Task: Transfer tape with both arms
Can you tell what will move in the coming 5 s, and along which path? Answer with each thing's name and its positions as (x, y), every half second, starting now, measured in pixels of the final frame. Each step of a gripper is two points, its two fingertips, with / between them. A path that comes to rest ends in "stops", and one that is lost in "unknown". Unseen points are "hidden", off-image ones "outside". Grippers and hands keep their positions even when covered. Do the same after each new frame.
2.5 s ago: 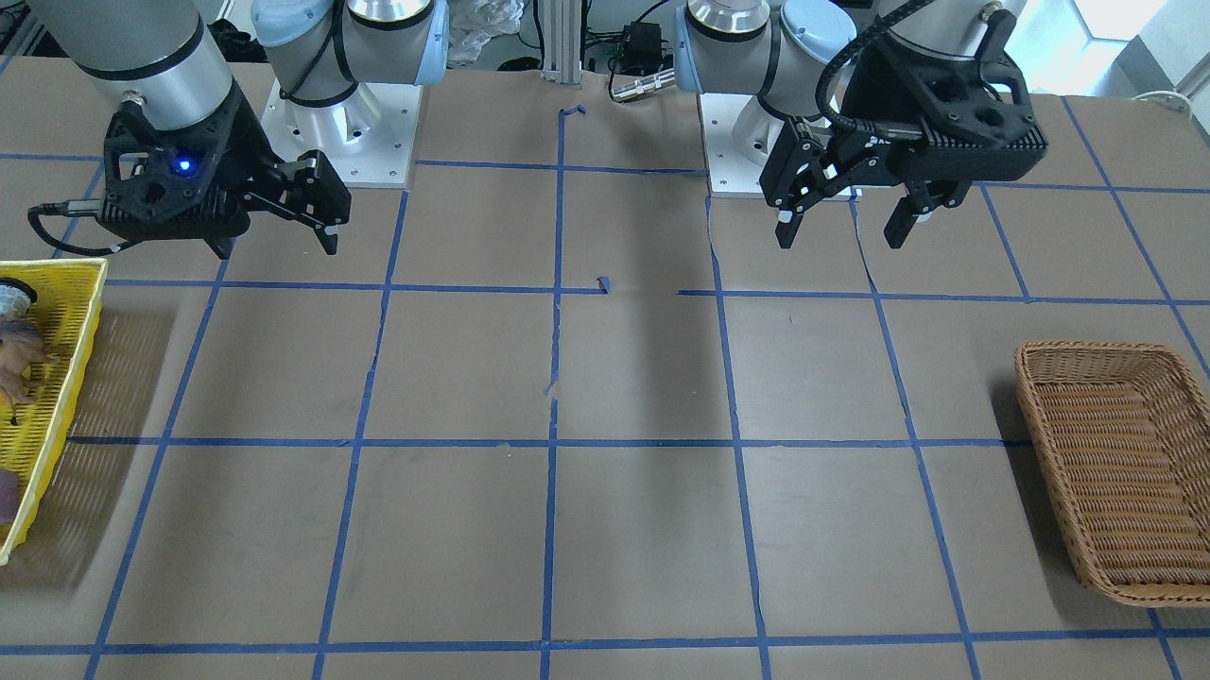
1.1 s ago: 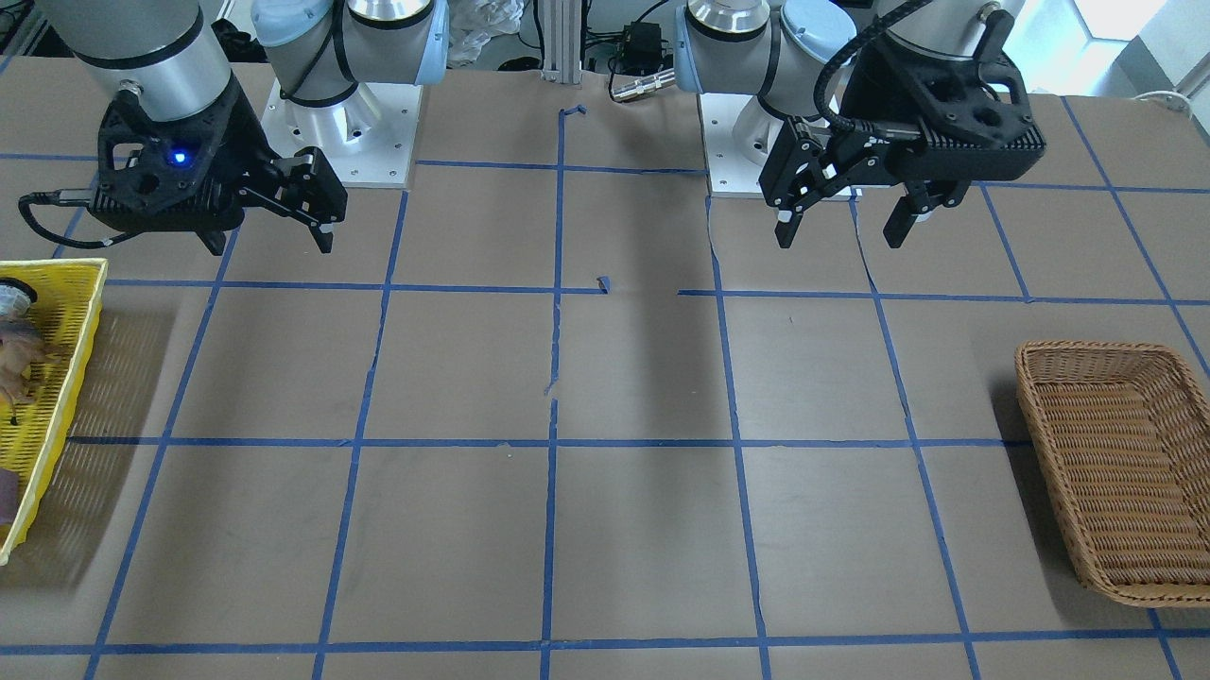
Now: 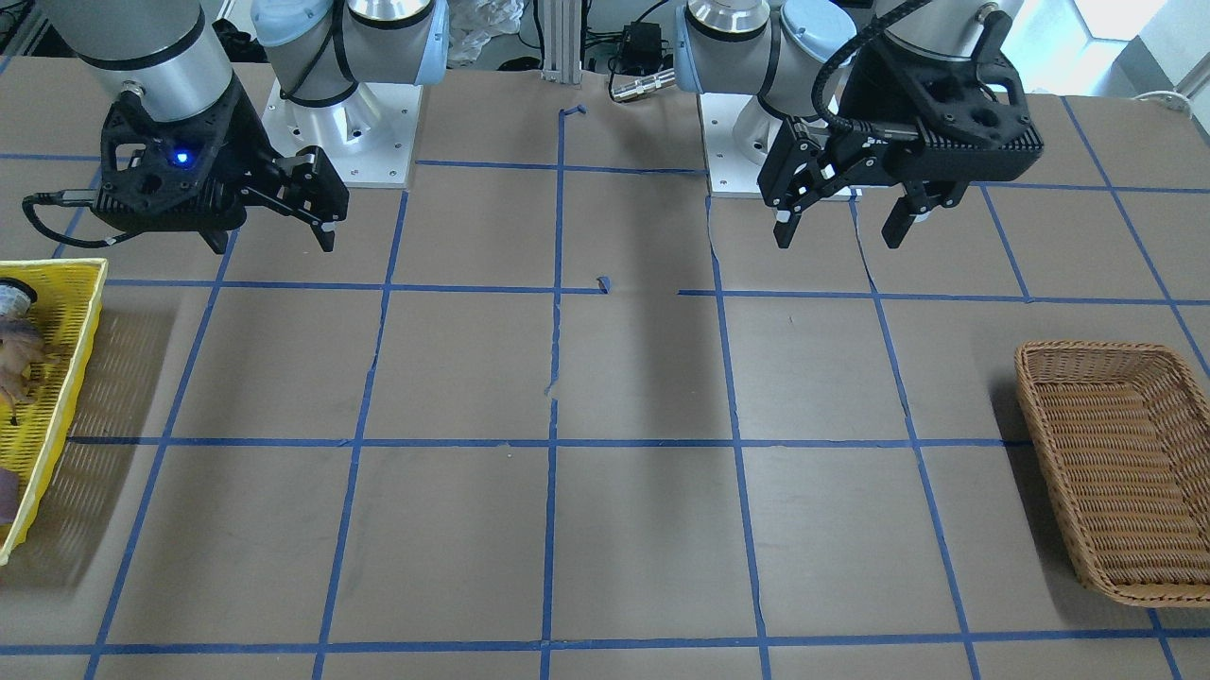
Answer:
robot's right gripper: (327, 245)/(230, 247) (329, 244)/(232, 246) (274, 279)/(178, 271) outside outside outside outside outside outside outside (91, 479)/(76, 468)

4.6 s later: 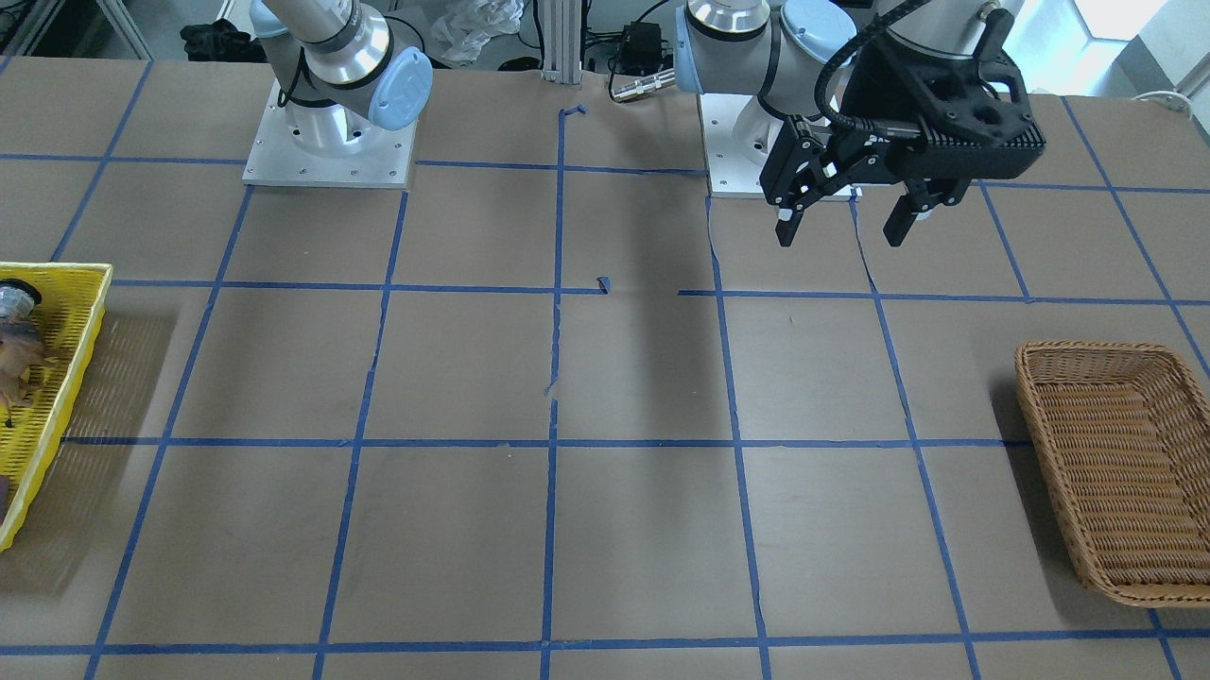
yellow tape roll: hidden hidden (358, 467) (447, 458) (535, 449) (555, 446) (560, 444) (560, 445) (560, 446) (560, 446) (577, 447)
robot's left gripper: (884, 238)/(786, 239) (883, 238)/(786, 239) (881, 241)/(784, 242) (880, 248)/(783, 249) (881, 250)/(784, 252) (874, 252)/(779, 254) (856, 264)/(765, 265) (762, 334)/(679, 334) (645, 396)/(572, 392) (625, 423)/(560, 419) (614, 438)/(567, 435)
robot's right gripper: outside (151, 485)/(136, 473) (427, 493)/(415, 481) (542, 483)/(531, 471) (570, 471)/(559, 459) (586, 468)/(566, 446) (538, 467)/(483, 423) (330, 383)/(247, 355) (298, 320)/(208, 299) (301, 294)/(209, 275) (330, 273)/(238, 257)

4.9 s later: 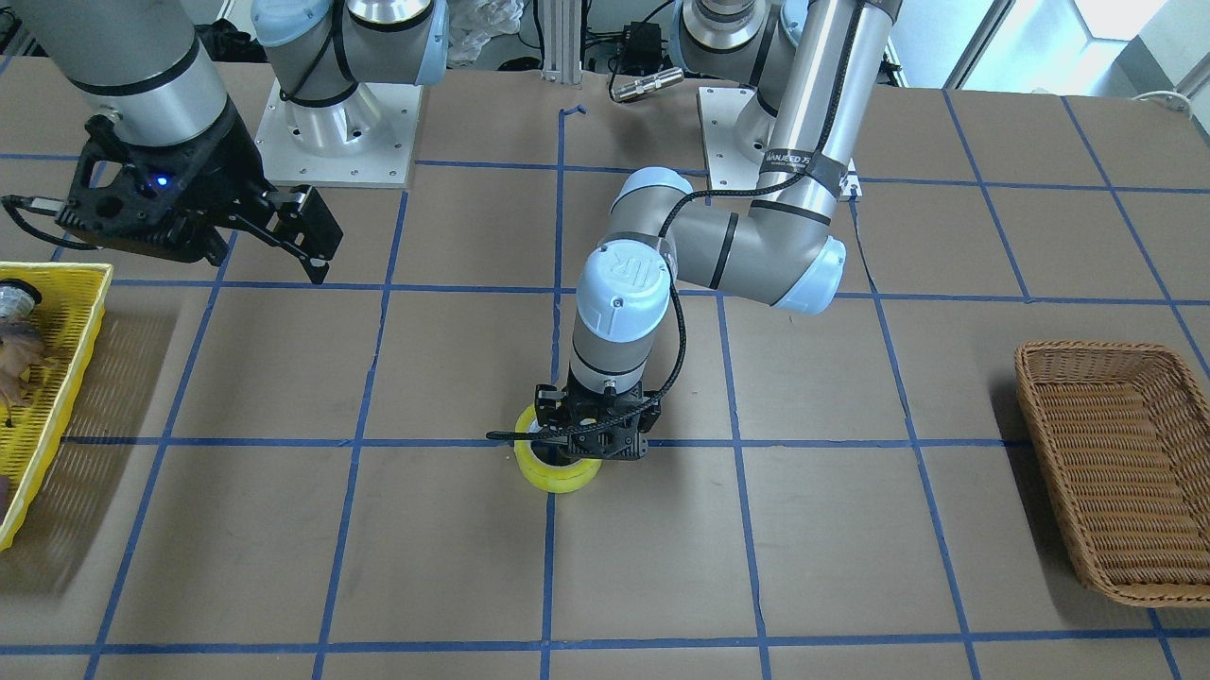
yellow tape roll: (560, 446) (627, 450) (694, 453) (841, 444) (1070, 421) (1112, 427) (1114, 439) (1115, 450) stops
robot's left gripper: (619, 435)/(563, 433) (598, 440)/(580, 439) (667, 449)/(650, 449) (915, 447)/(896, 446) (1139, 423)/(1120, 420) (1184, 439)/(1167, 436) (1171, 455)/(1129, 445) (1154, 441)/(1073, 416) (982, 365)/(889, 348) (870, 247)/(775, 246) (889, 235)/(794, 243)
robot's right gripper: (319, 277)/(227, 260) (341, 268)/(249, 254) (340, 266)/(248, 253) (336, 265)/(242, 254) (321, 263)/(224, 255) (323, 259)/(225, 252) (325, 258)/(227, 251) stops

